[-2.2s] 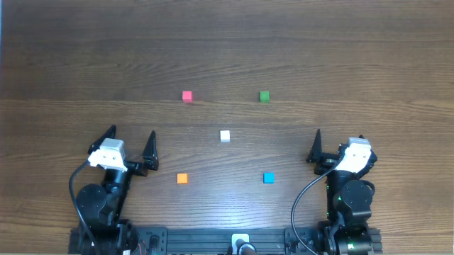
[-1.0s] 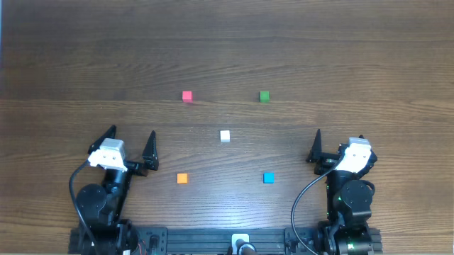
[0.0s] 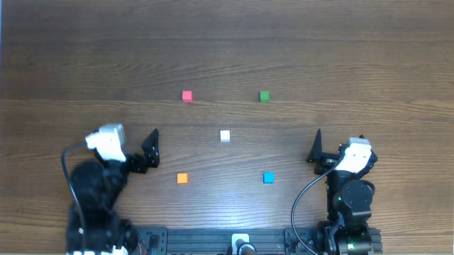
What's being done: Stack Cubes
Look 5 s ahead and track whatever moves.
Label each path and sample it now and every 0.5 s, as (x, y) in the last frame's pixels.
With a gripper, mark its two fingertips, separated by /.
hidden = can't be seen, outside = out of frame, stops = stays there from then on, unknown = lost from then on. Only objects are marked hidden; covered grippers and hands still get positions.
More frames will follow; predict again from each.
robot's left gripper: (121, 128)/(155, 129) (132, 94)/(166, 88) (166, 91)/(197, 86) (173, 93)/(201, 91) (176, 94)/(199, 93) (183, 97)/(201, 97) (187, 97)/(197, 97) (187, 99)/(194, 98) (228, 121)/(236, 120) (228, 126)/(236, 125) (221, 130)/(228, 129)

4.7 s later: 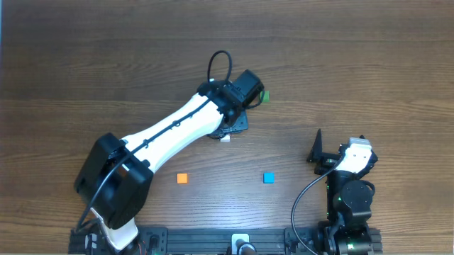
robot's left gripper: (224, 125)/(231, 124) (221, 133)/(229, 131) (224, 134)/(232, 133) (223, 134)/(230, 133) (221, 134)/(229, 133) (221, 134)/(229, 133) (215, 135)/(234, 132) (199, 130)/(234, 122) (173, 163)/(207, 158) (168, 175)/(197, 169) (172, 180)/(196, 176)

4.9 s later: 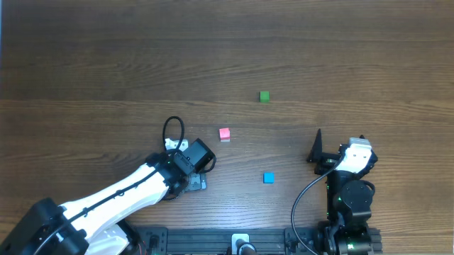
robot's left gripper: (171, 179)/(197, 175) (178, 180)/(191, 178) (181, 179)/(189, 178) (191, 166)/(198, 165) (221, 127)/(229, 126) (220, 126)/(228, 125) (220, 130)/(228, 128) stops

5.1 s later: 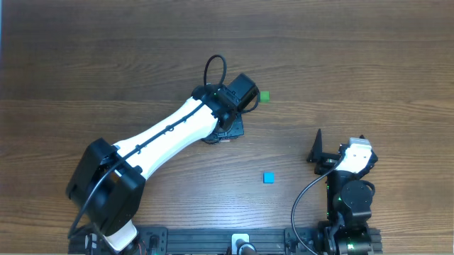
robot's left gripper: (220, 131)/(228, 130) (222, 133)/(230, 132) (222, 133)/(230, 132) (222, 134)/(229, 133) (219, 135)/(232, 133) (211, 131)/(244, 126) (177, 94)/(215, 82) (83, 101)/(119, 87) (101, 125)/(137, 123) (109, 125)/(147, 128) (109, 127)/(146, 129)

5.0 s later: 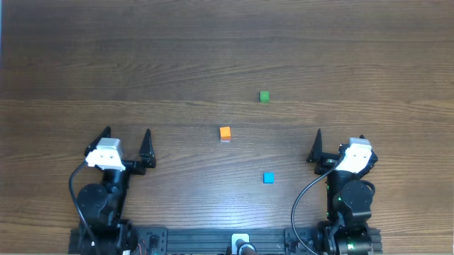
robot's right gripper: (321, 131)/(359, 136) (321, 131)/(359, 136) (320, 130)/(359, 135) (298, 133)/(335, 124) (299, 94)/(341, 88) (244, 86)/(279, 86) (247, 98)/(279, 100) (253, 98)/(284, 99) (257, 99)/(277, 98) (258, 97)/(272, 97) (261, 97)/(268, 97)

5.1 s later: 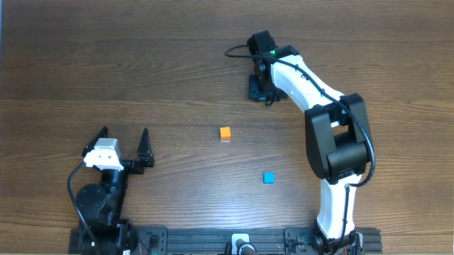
green cube: (265, 96) (265, 96) hidden hidden hidden hidden hidden hidden hidden hidden (224, 129)
robot's right gripper: (261, 97)/(268, 97) (262, 100)/(266, 100) (236, 120)/(241, 119) (224, 133)/(229, 132) (221, 132)/(225, 131) (222, 129)/(226, 129) (222, 127)/(226, 127) (223, 127)/(228, 126) (212, 127)/(239, 126) (210, 128)/(244, 128) (233, 153)/(272, 149)

